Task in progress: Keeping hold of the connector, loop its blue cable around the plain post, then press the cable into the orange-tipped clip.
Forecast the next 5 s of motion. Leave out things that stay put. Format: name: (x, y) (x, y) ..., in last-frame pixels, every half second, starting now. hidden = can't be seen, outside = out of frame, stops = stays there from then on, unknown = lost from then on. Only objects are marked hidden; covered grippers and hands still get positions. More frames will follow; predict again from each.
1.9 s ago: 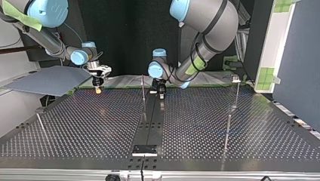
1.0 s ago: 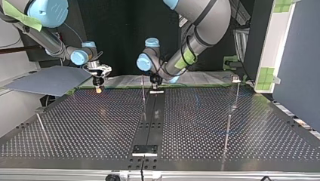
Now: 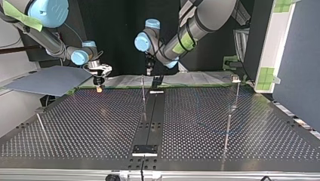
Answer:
robot's left gripper: (150, 72) (149, 71) (148, 73) (144, 73) (143, 72) (144, 71) (142, 68) (143, 70) (144, 70) (149, 67) (157, 59)

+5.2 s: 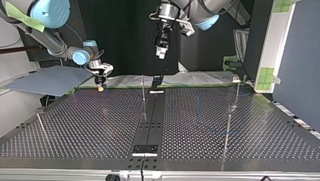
blue cable with connector: (188, 99) (188, 99) (188, 99) (188, 99) (184, 100) (181, 101) stops
robot's left gripper: (160, 56) (170, 46) (177, 39) stops
robot's right gripper: (103, 87) (103, 87) (103, 88) (102, 87) (92, 86) (88, 92) stops

